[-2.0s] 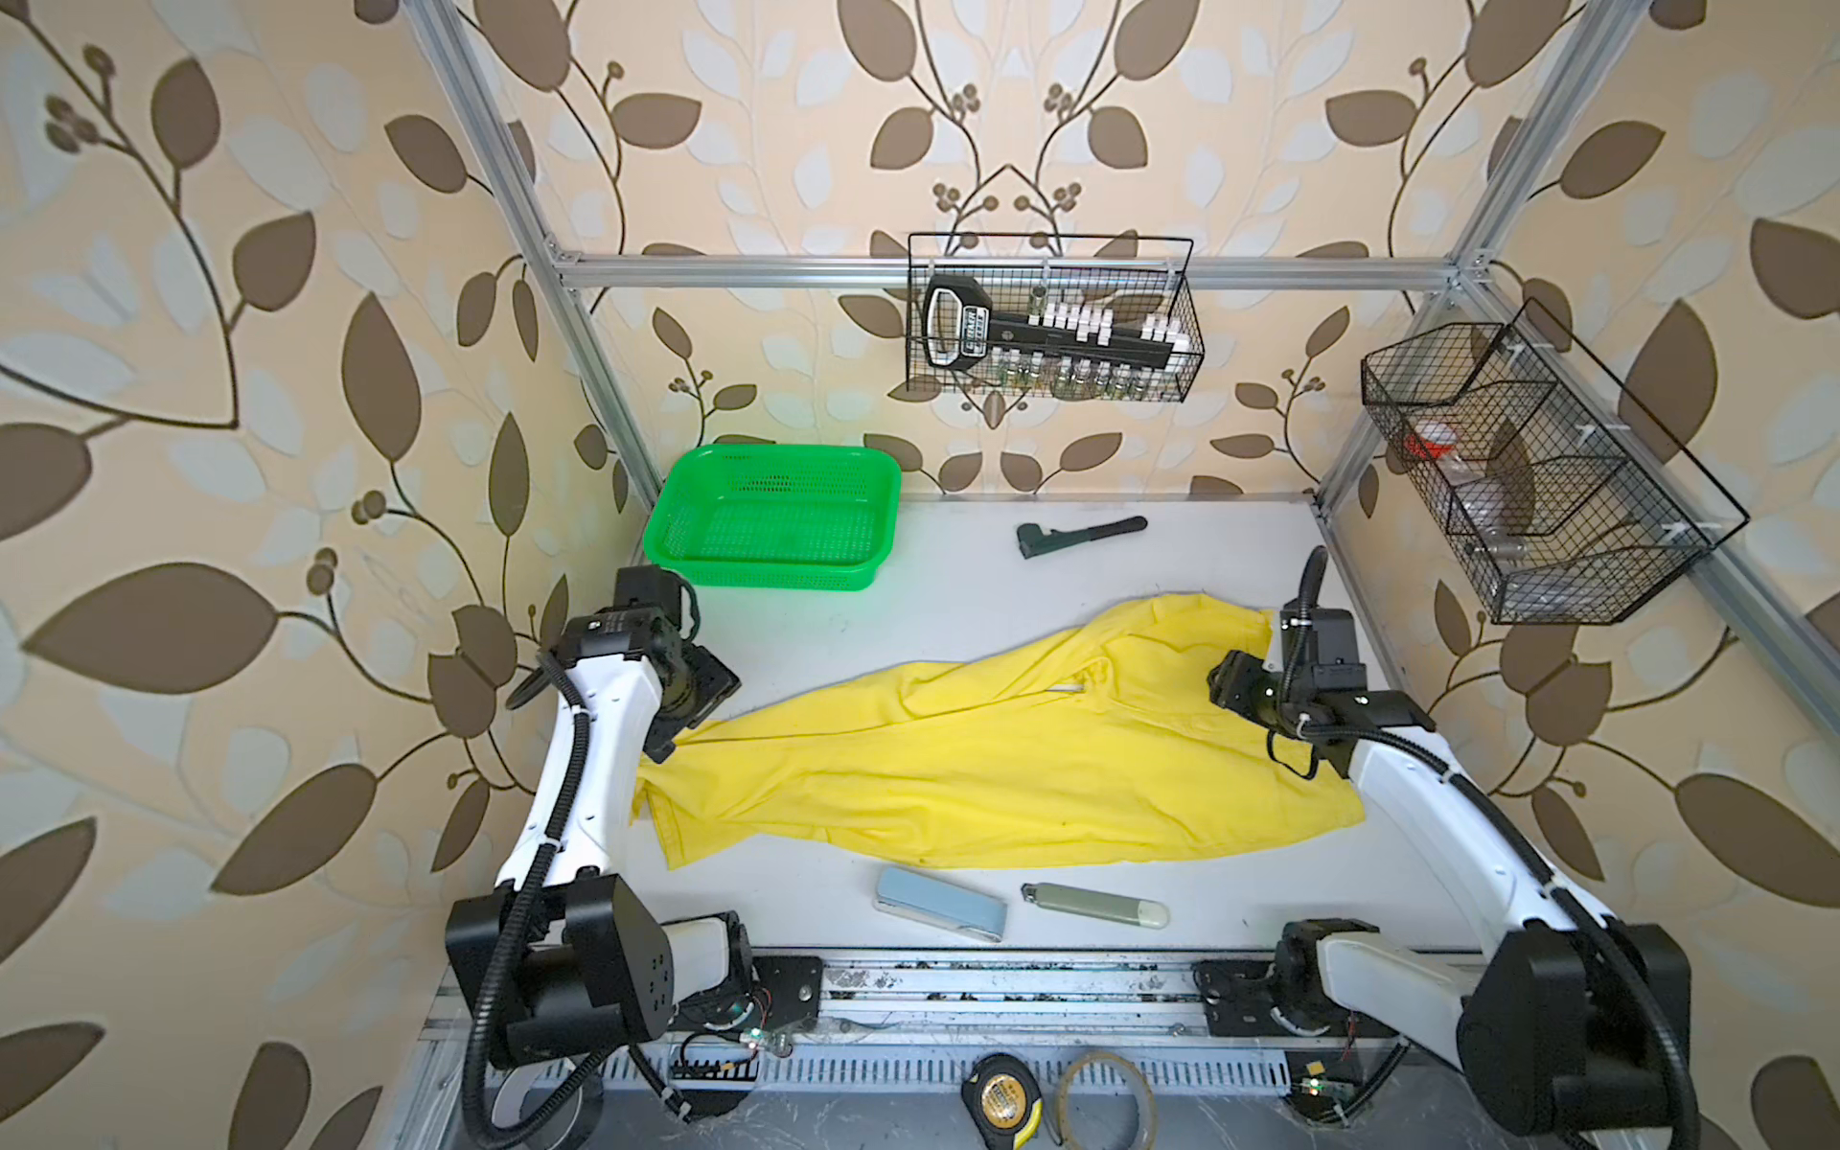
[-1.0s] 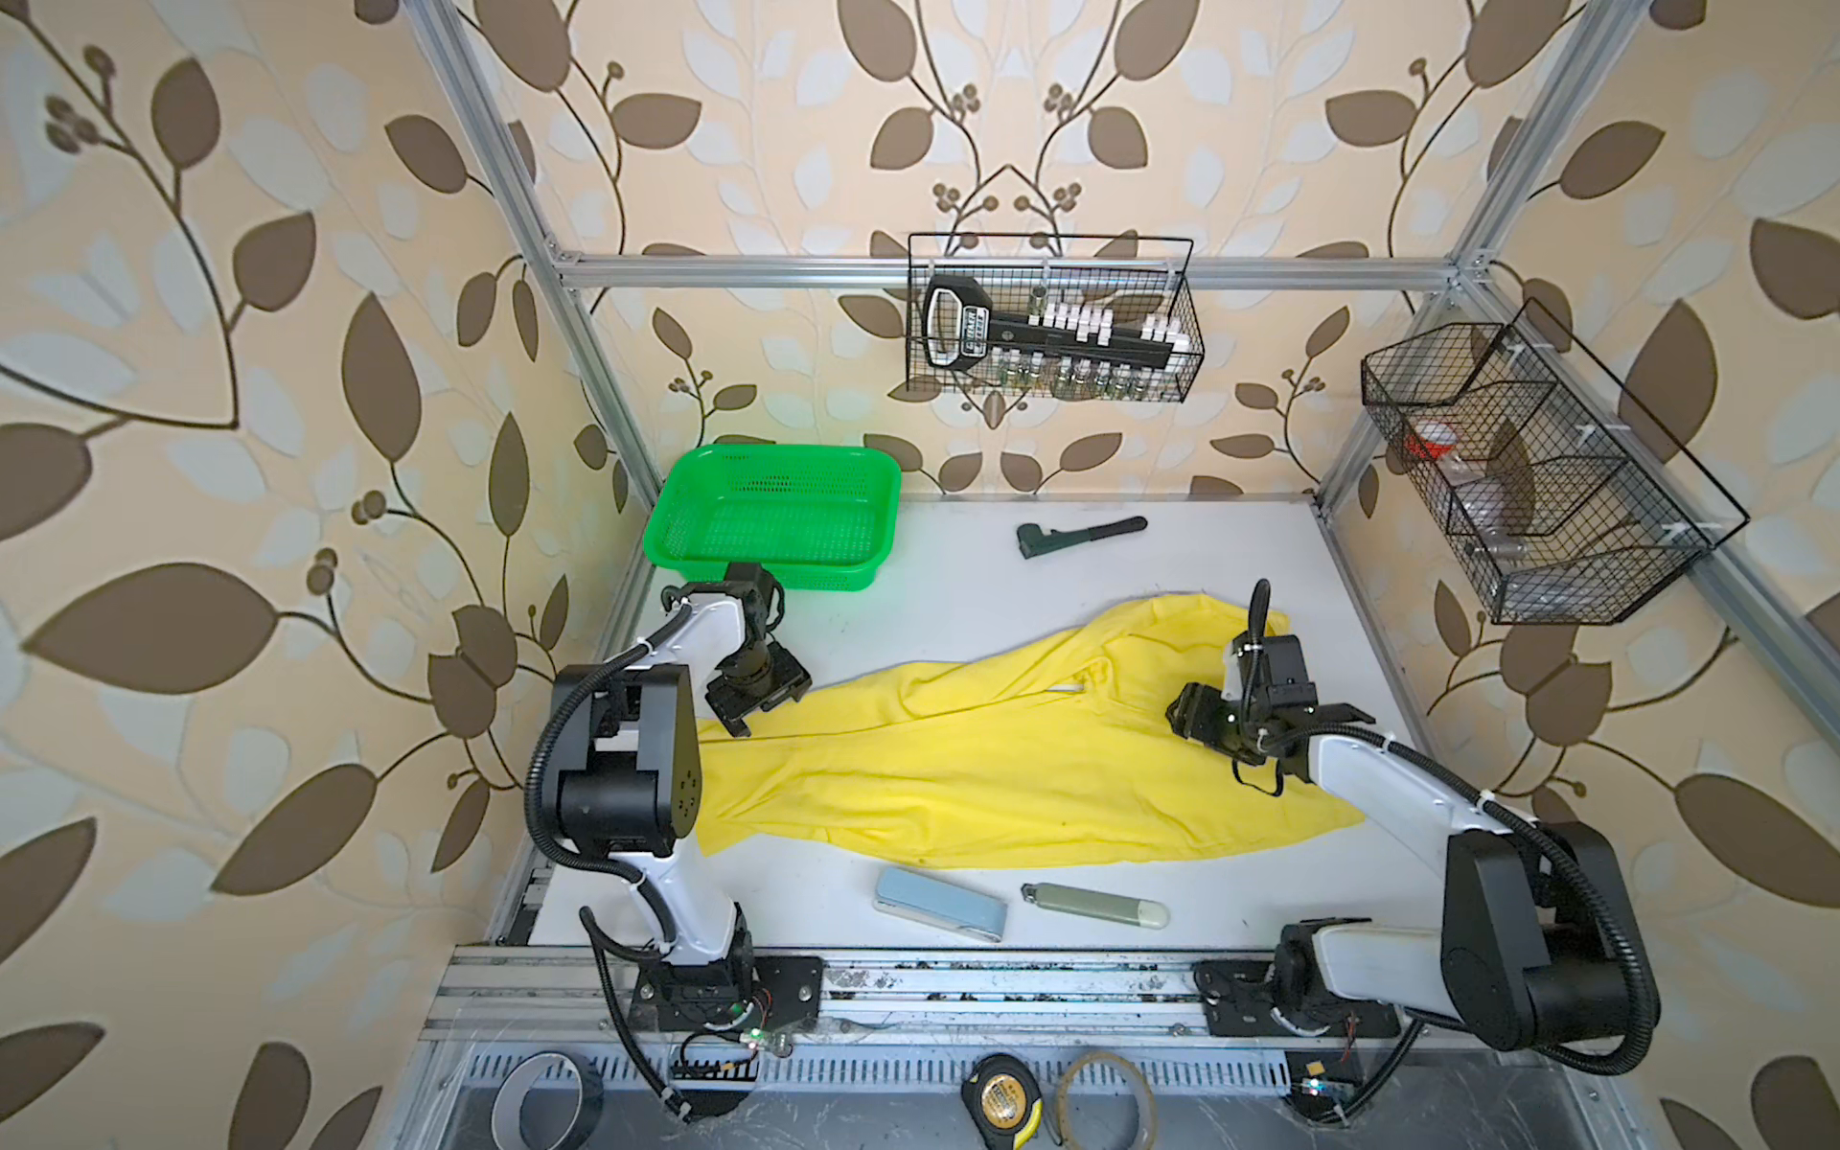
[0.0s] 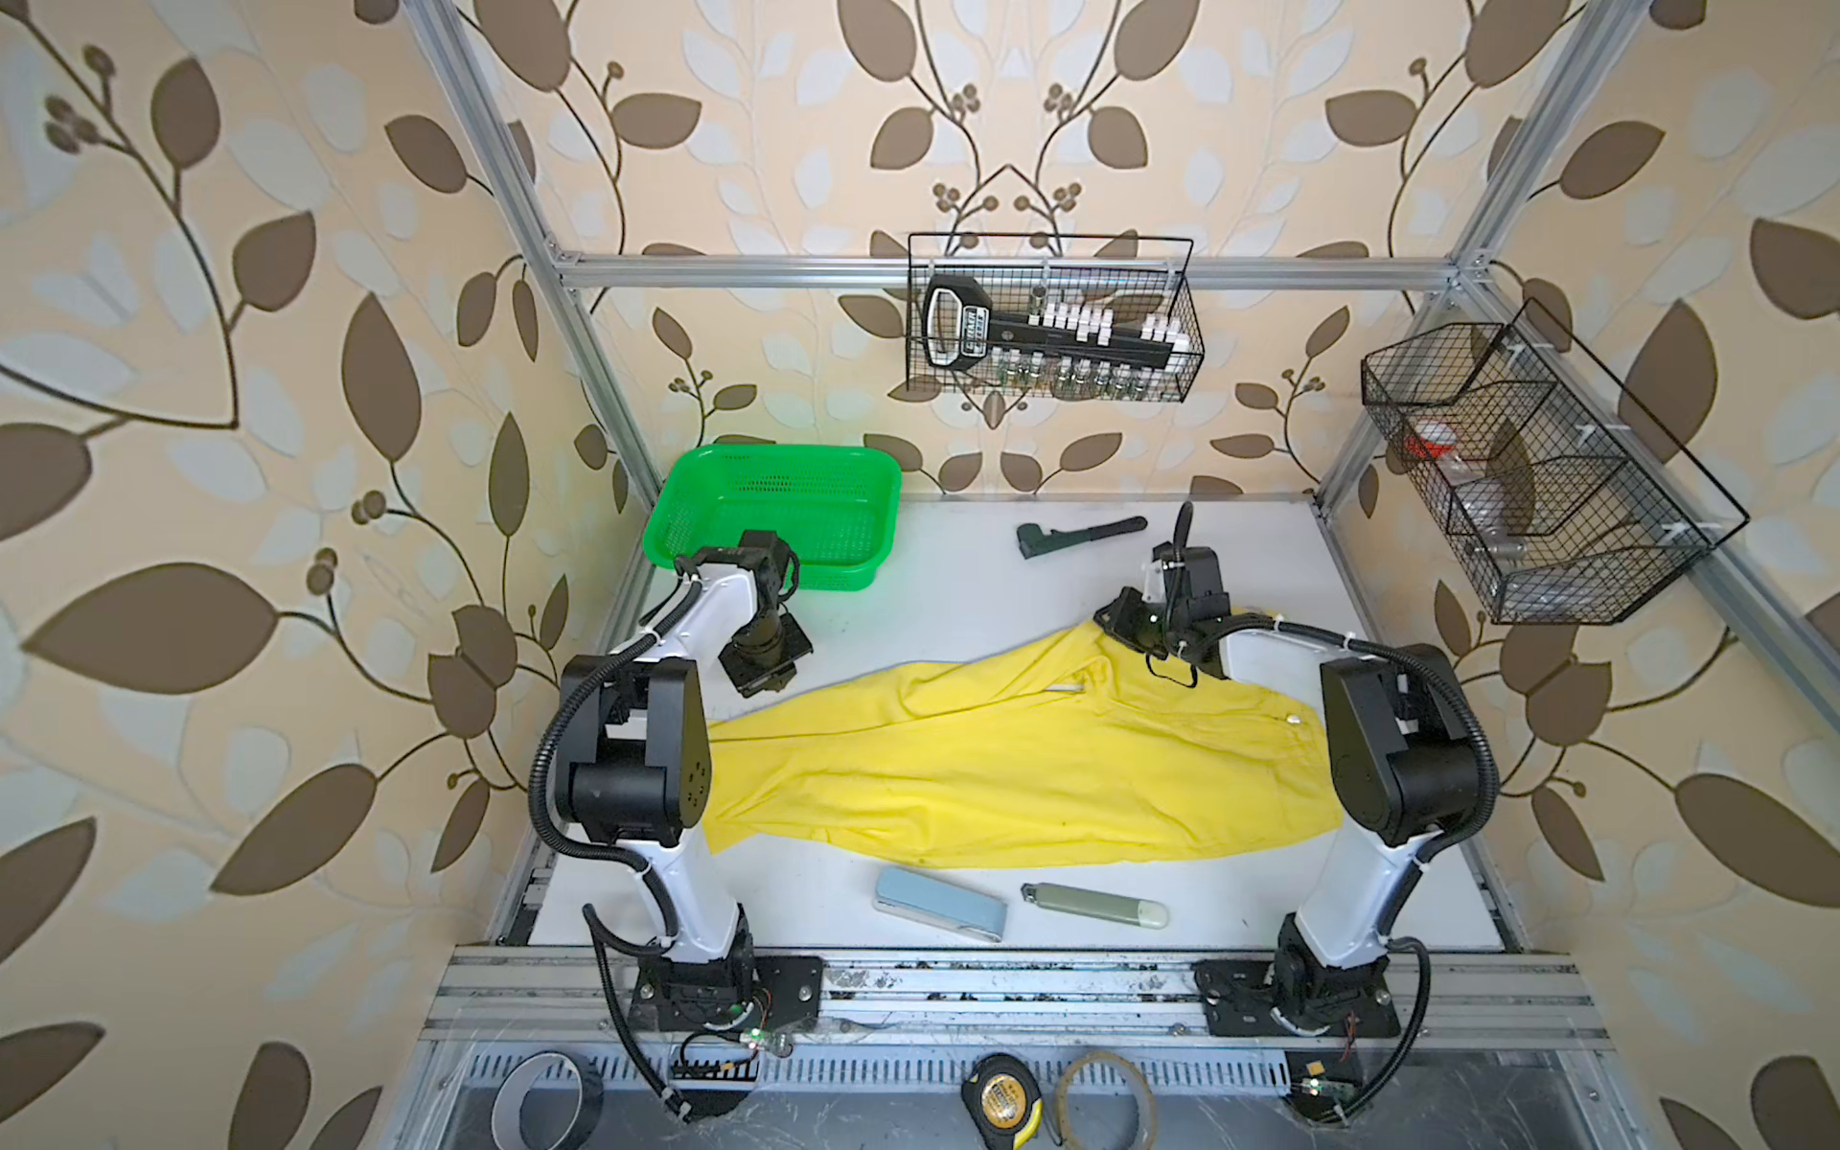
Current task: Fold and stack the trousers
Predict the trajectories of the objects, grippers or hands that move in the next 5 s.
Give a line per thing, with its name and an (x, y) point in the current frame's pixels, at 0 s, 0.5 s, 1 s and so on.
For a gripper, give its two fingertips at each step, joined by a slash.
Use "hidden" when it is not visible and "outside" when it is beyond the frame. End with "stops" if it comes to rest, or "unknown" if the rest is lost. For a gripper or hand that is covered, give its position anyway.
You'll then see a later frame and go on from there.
robot's left gripper: (779, 686)/(780, 686) (779, 701)/(817, 684) (799, 764)/(842, 750) (771, 741)/(820, 727) (624, 780)/(687, 740) (631, 835)/(669, 796) (658, 813)/(661, 810) (663, 887)/(683, 849) (652, 786)/(686, 737) (717, 782)/(754, 744) (743, 765)/(751, 757)
robot's right gripper: (1096, 615)/(1102, 618) (1095, 593)/(1096, 594) (1086, 588)/(1094, 601) (1059, 615)/(1088, 619) (975, 716)/(1003, 699) (961, 745)/(987, 719) (983, 698)/(1013, 695) (981, 703)/(1011, 699) (1001, 746)/(1024, 732) (1006, 767)/(1029, 748) (1007, 766)/(1029, 747)

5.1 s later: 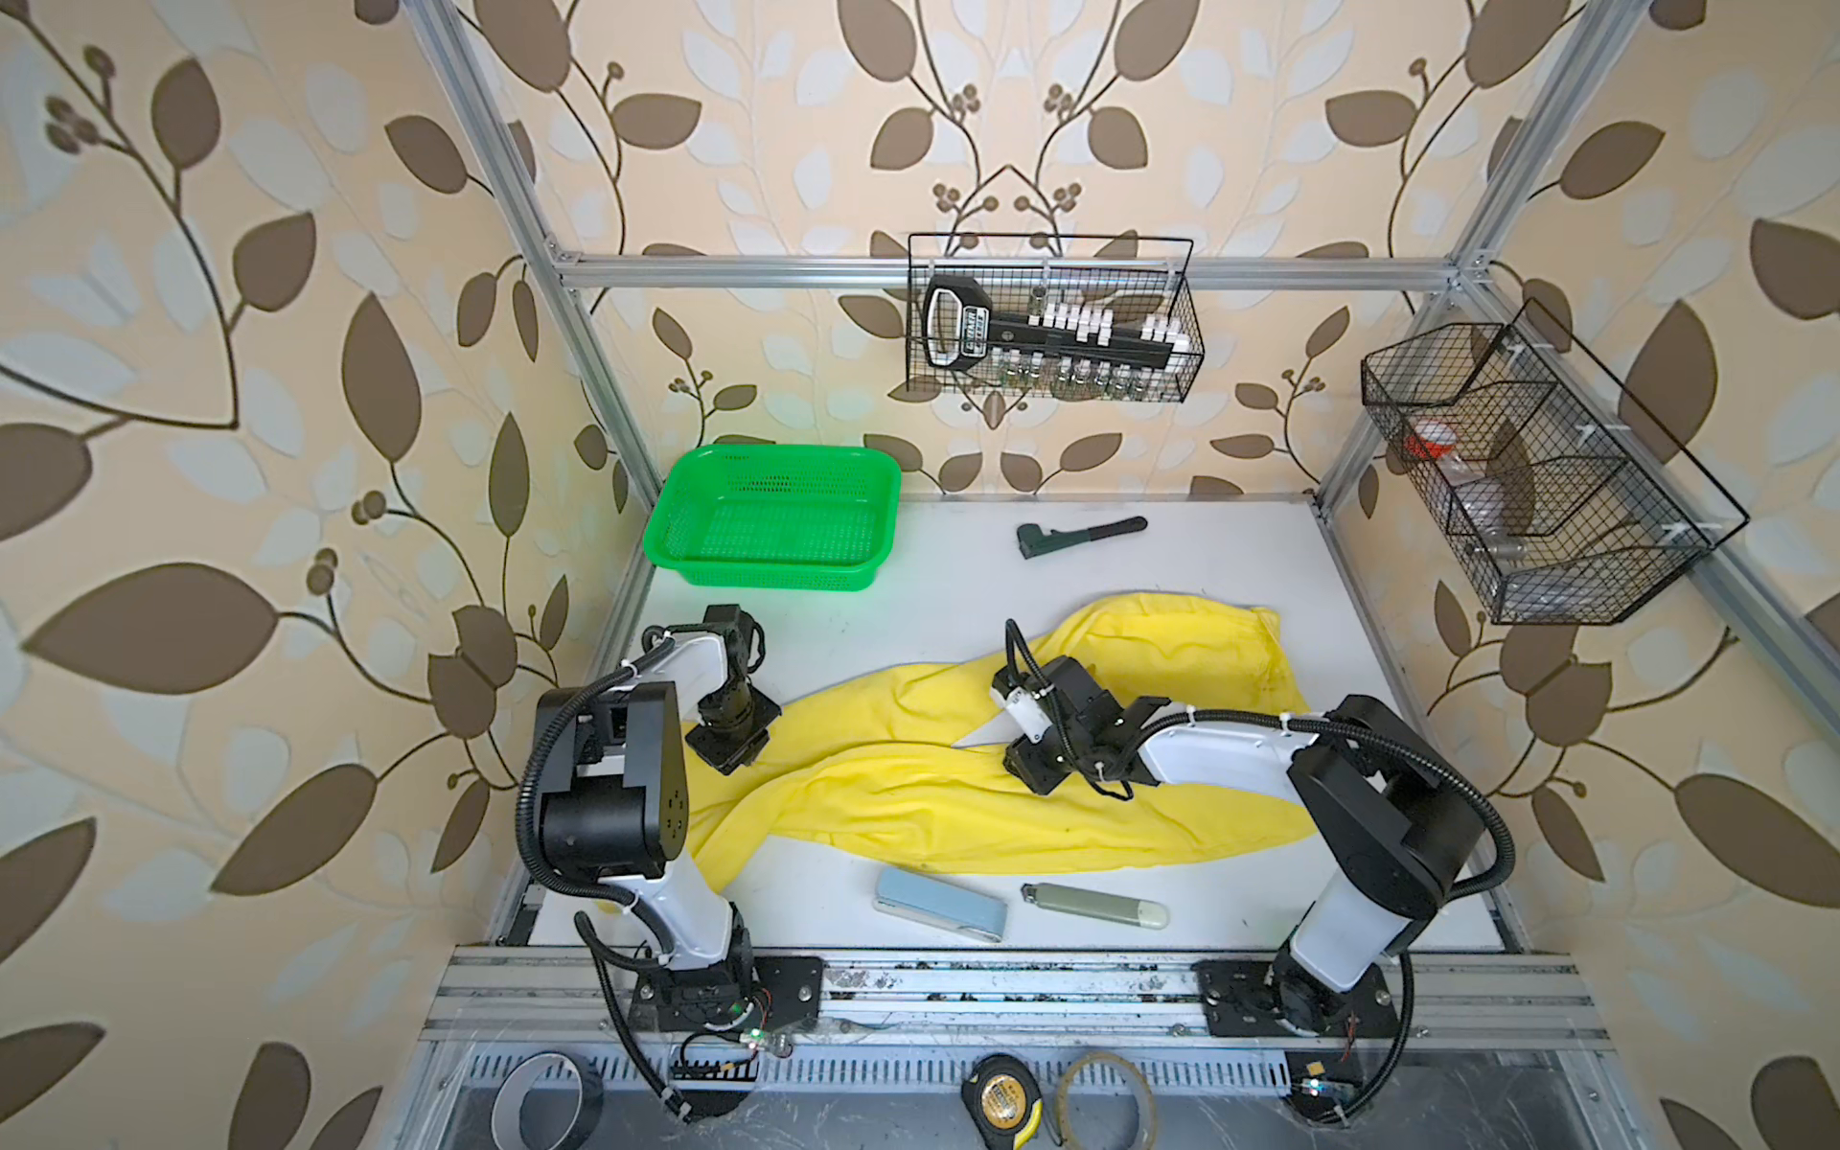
robot's left gripper: (746, 761)/(747, 760) (731, 731)/(732, 730) (725, 692)/(726, 692) (685, 706)/(721, 687) (677, 813)/(709, 781) (679, 800)/(705, 766) (692, 780)/(694, 778) (677, 743)/(679, 741) (655, 681)/(656, 678) (647, 655)/(648, 653) (661, 642)/(664, 636)
robot's right gripper: (1007, 765)/(1029, 747) (1008, 765)/(1029, 748) (1008, 770)/(1032, 750) (989, 734)/(1016, 711) (996, 730)/(1024, 707) (1000, 734)/(1028, 711) (1004, 735)/(1033, 712) (1005, 741)/(1034, 719) (1013, 726)/(1041, 705) (985, 677)/(1013, 659) (965, 629)/(994, 618)

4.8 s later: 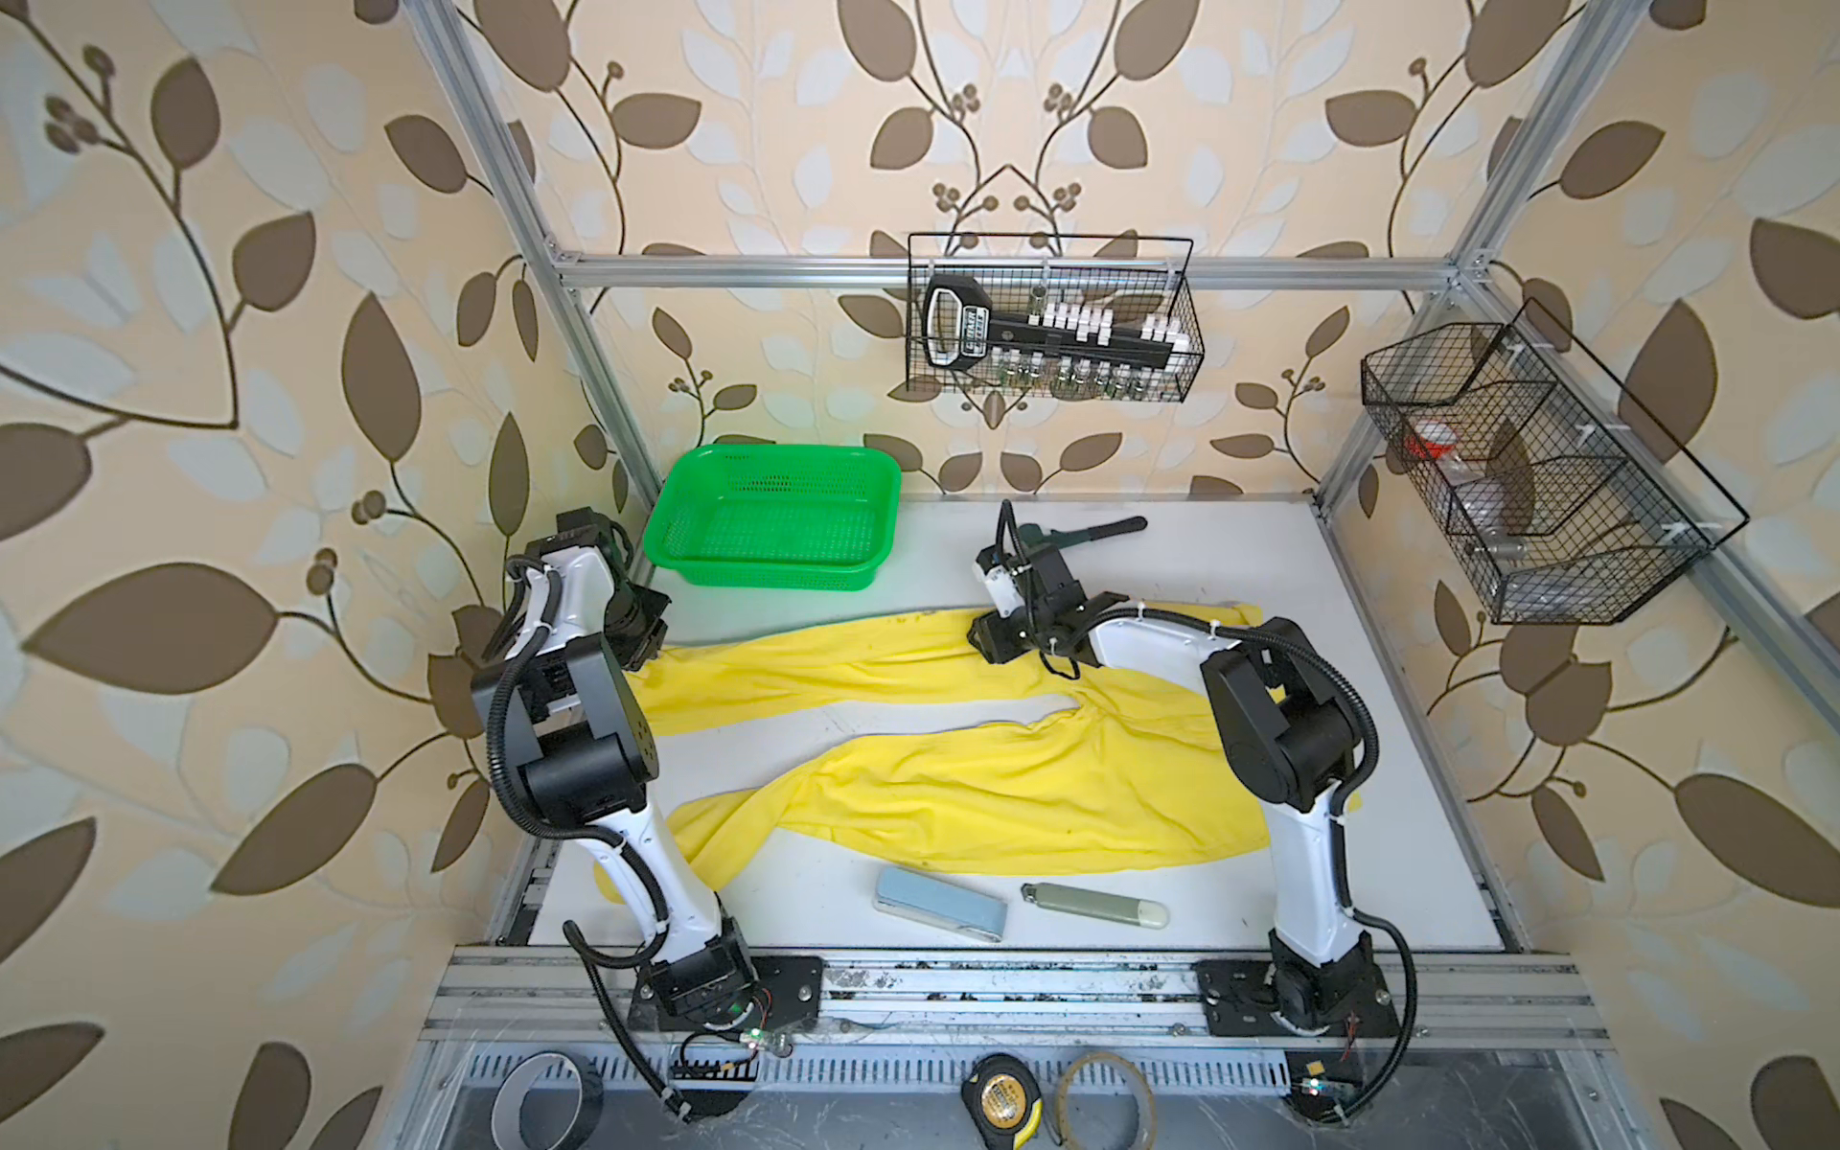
robot's left gripper: (651, 654)/(653, 651) (643, 639)/(668, 611) (641, 652)/(674, 618) (718, 693)/(737, 675) (703, 707)/(726, 691) (706, 703)/(737, 686) (708, 679)/(747, 658) (774, 713)/(817, 692) (791, 723)/(834, 703) (784, 685)/(825, 670) (756, 680)/(795, 666)
robot's right gripper: (969, 637)/(998, 623) (968, 631)/(997, 621) (1024, 630)/(1055, 622) (1088, 613)/(1119, 618) (1109, 608)/(1140, 619) (1130, 583)/(1158, 595) (1194, 581)/(1231, 592) (1240, 610)/(1276, 613) (1267, 609)/(1270, 609) (1247, 603)/(1248, 603) (1223, 589)/(1223, 589)

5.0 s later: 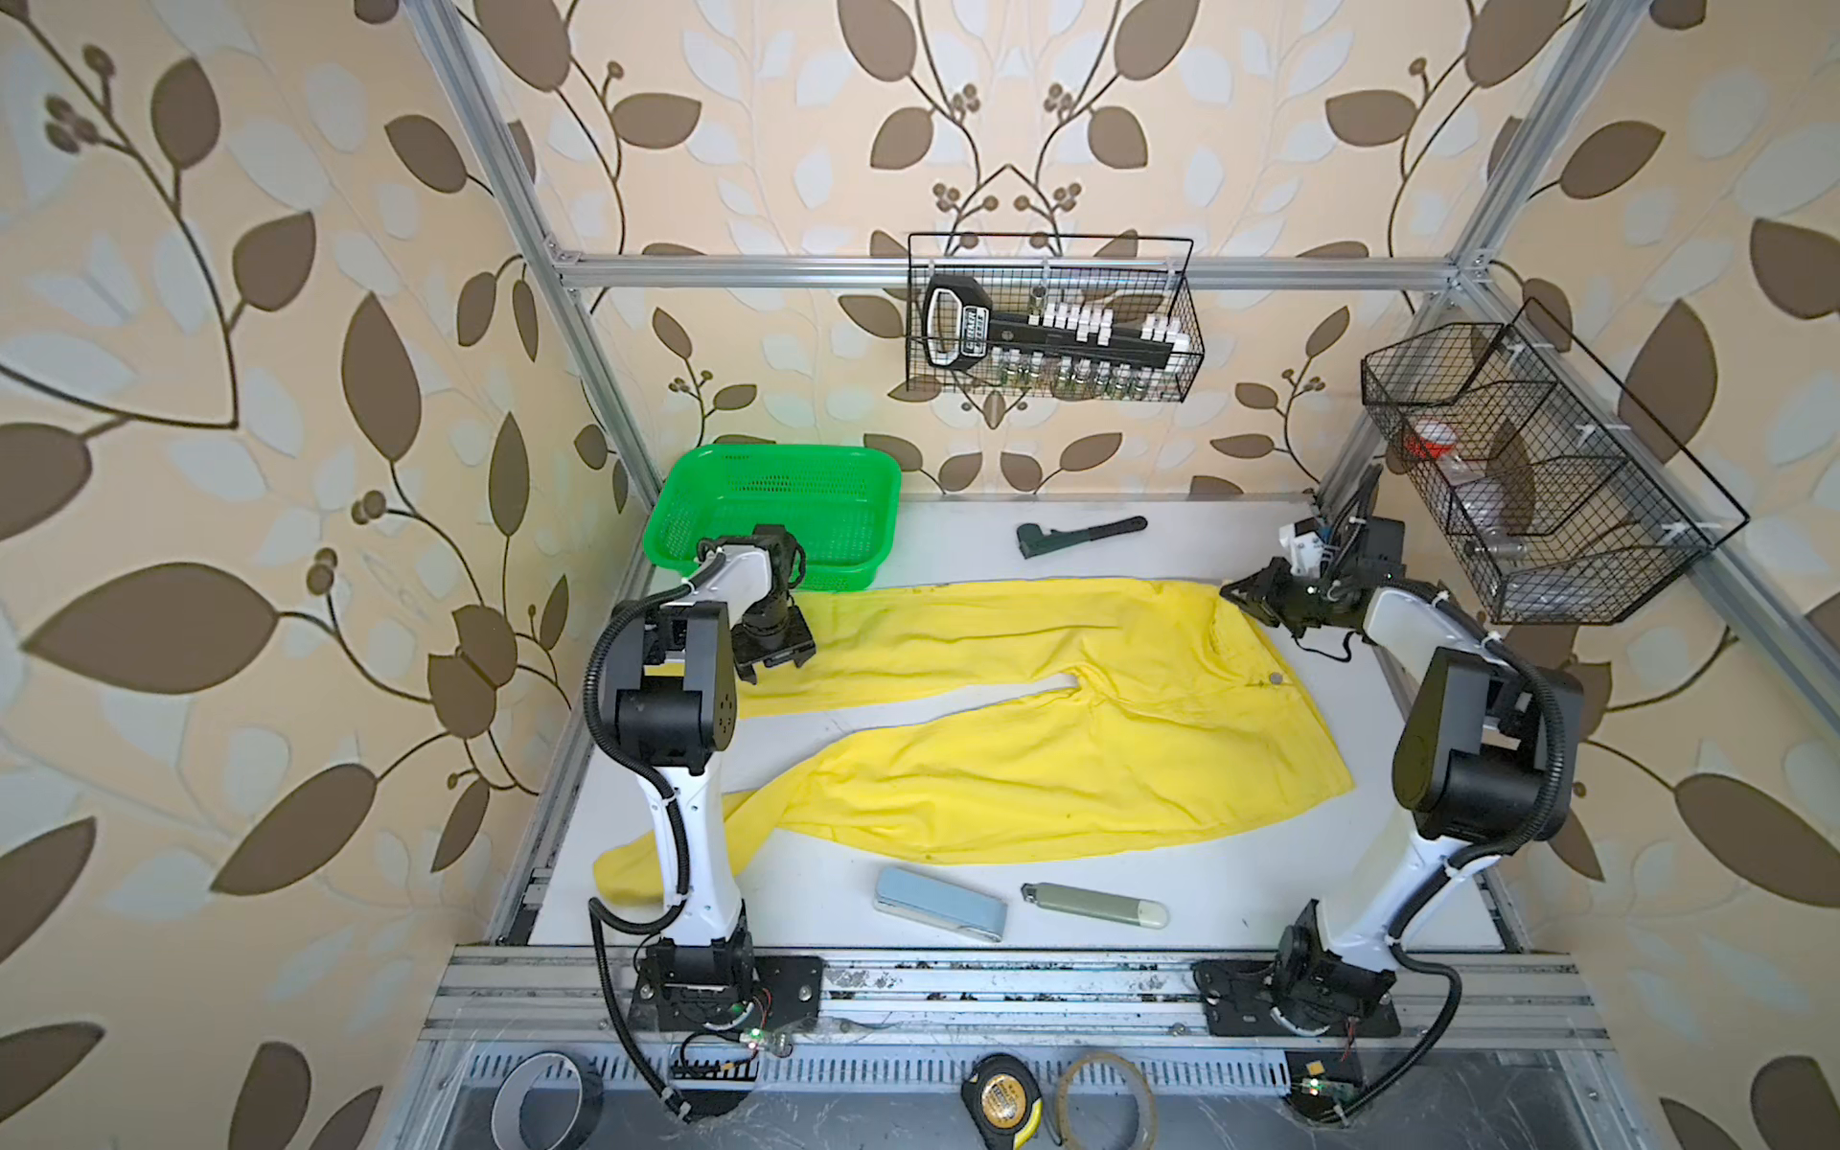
robot's left gripper: (756, 680)/(795, 666) (719, 686)/(757, 671) (720, 685)/(758, 670) (735, 675)/(778, 658) (725, 779)/(776, 757) (738, 809)/(791, 794) (760, 777)/(762, 776) (759, 710)/(775, 714) (719, 705)/(766, 709) (708, 797)/(762, 771) (705, 833)/(747, 795)
robot's right gripper: (1224, 589)/(1225, 590) (1240, 573)/(1241, 574) (1242, 565)/(1250, 570) (1225, 553)/(1247, 560) (1162, 671)/(1193, 685) (1148, 725)/(1186, 740) (1146, 738)/(1185, 752) (1151, 756)/(1192, 769) (1089, 729)/(1128, 720) (982, 796)/(1008, 760) (948, 797)/(970, 755)

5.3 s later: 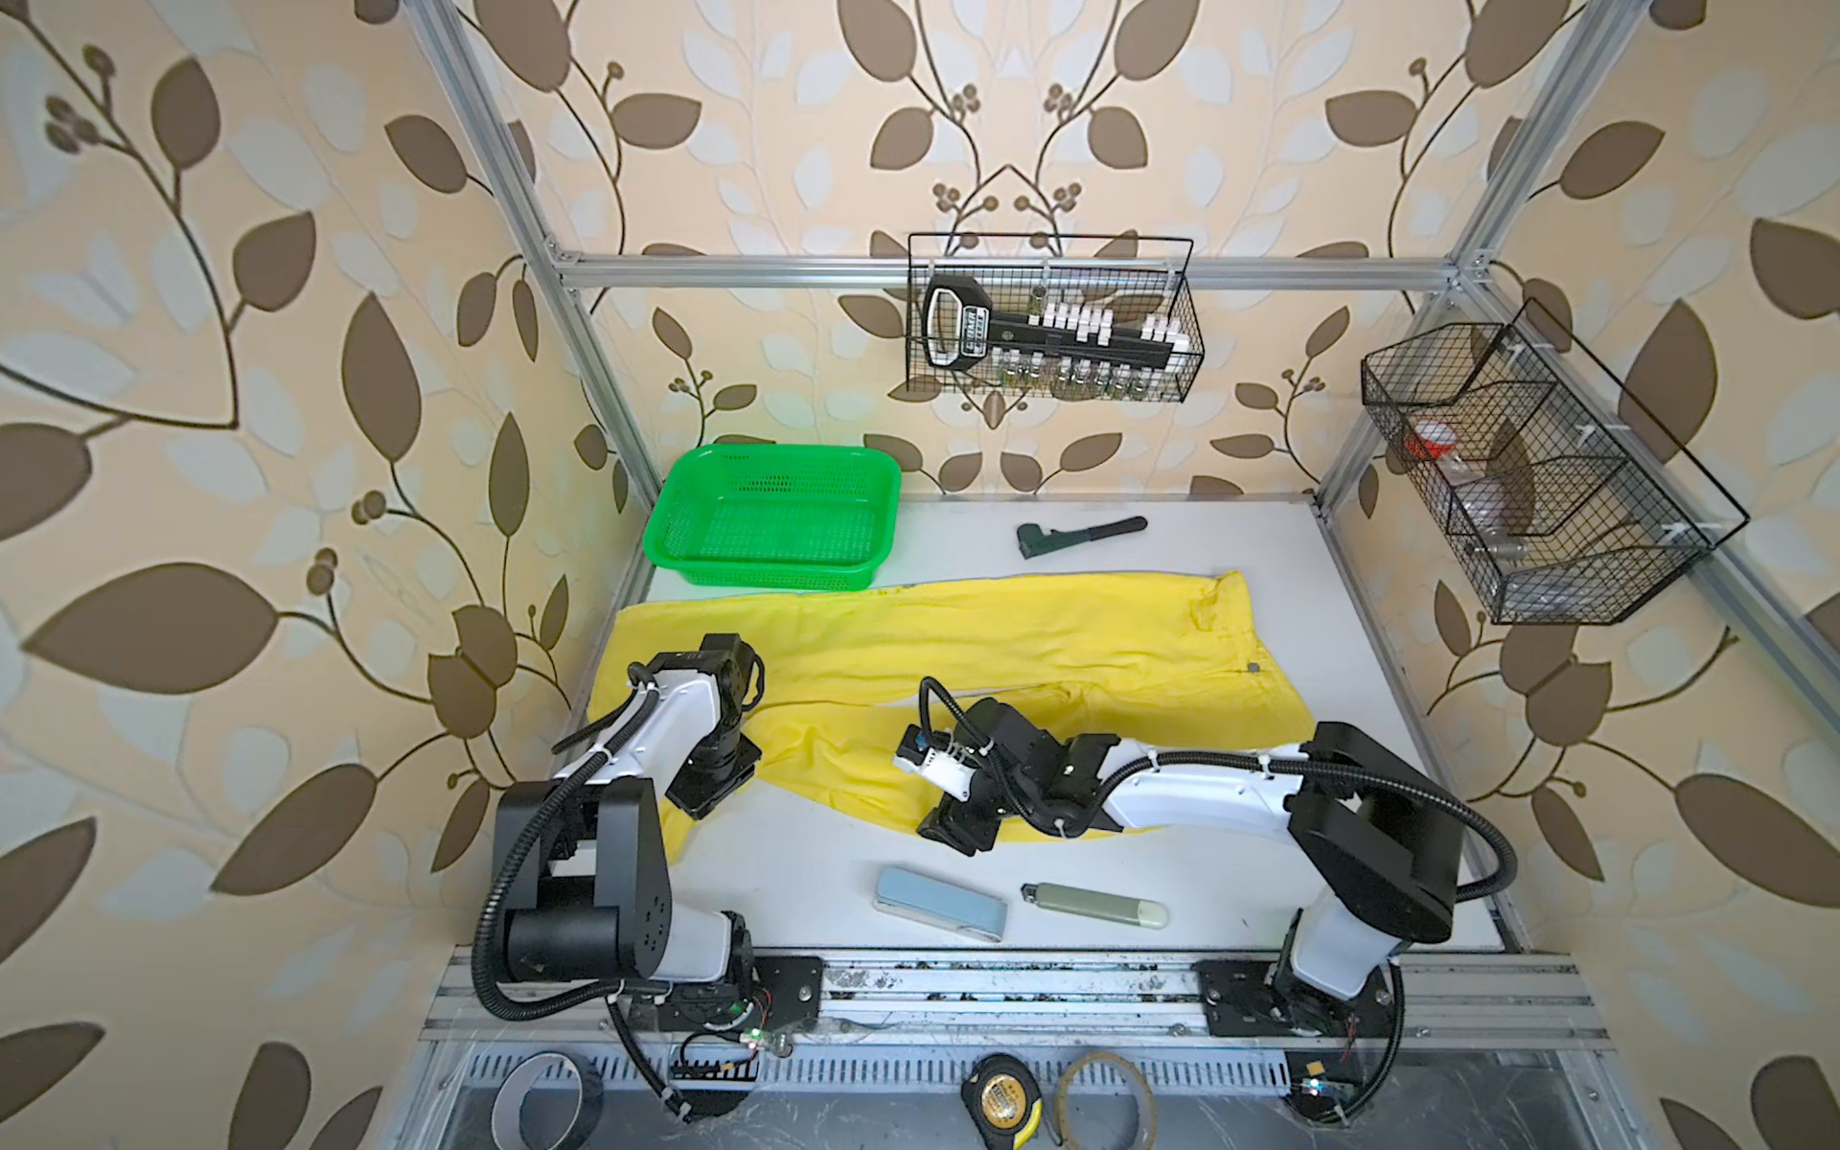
robot's left gripper: (696, 814)/(718, 795) (673, 759)/(674, 758) (655, 718)/(668, 717) (667, 718)/(718, 706) (631, 825)/(652, 762) (638, 832)/(632, 776) (634, 836)/(630, 806) (617, 821)/(617, 819) (573, 810)/(573, 808) (583, 751)/(584, 750) (605, 712)/(628, 694)
robot's right gripper: (920, 831)/(938, 788) (921, 842)/(928, 823) (936, 861)/(937, 854) (937, 842)/(946, 817) (954, 763)/(970, 735) (991, 753)/(1008, 725) (996, 758)/(1013, 730) (1000, 758)/(1017, 731) (1001, 748)/(1017, 722) (1003, 743)/(1020, 717) (1011, 736)/(1029, 712)

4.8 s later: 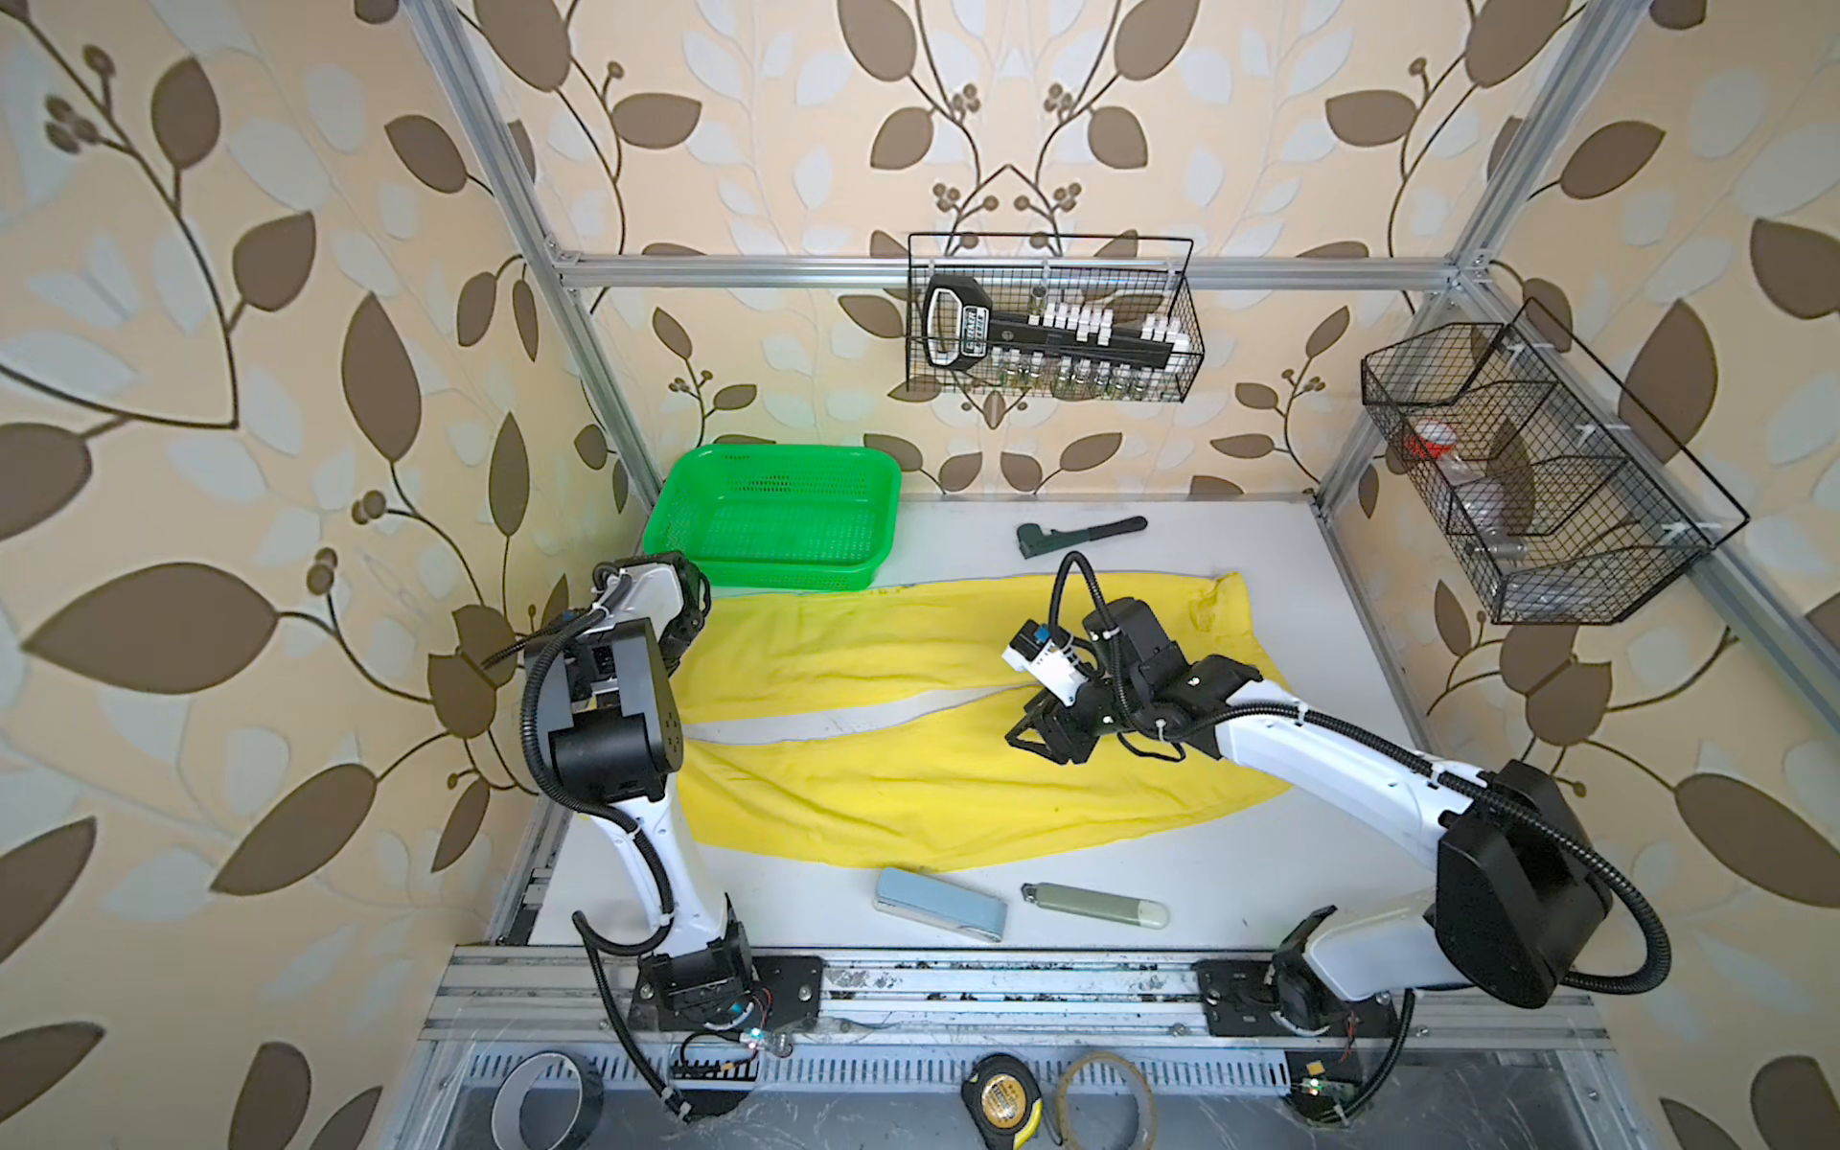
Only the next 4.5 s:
robot's left gripper: (603, 721)/(609, 715) (604, 718)/(647, 689) (644, 803)/(674, 777) (626, 819)/(655, 790) (616, 855)/(646, 816) (625, 853)/(663, 801) (667, 893)/(695, 828) (681, 895)/(699, 833) (695, 848)/(697, 838) (656, 829)/(657, 828)
robot's right gripper: (1008, 739)/(1026, 713) (1021, 710)/(1041, 688) (981, 725)/(1007, 707) (934, 748)/(958, 723) (949, 718)/(976, 696) (958, 716)/(990, 693) (1178, 695)/(1234, 717) (1233, 765)/(1277, 805) (1246, 754)/(1252, 760) (1279, 727)/(1280, 728)

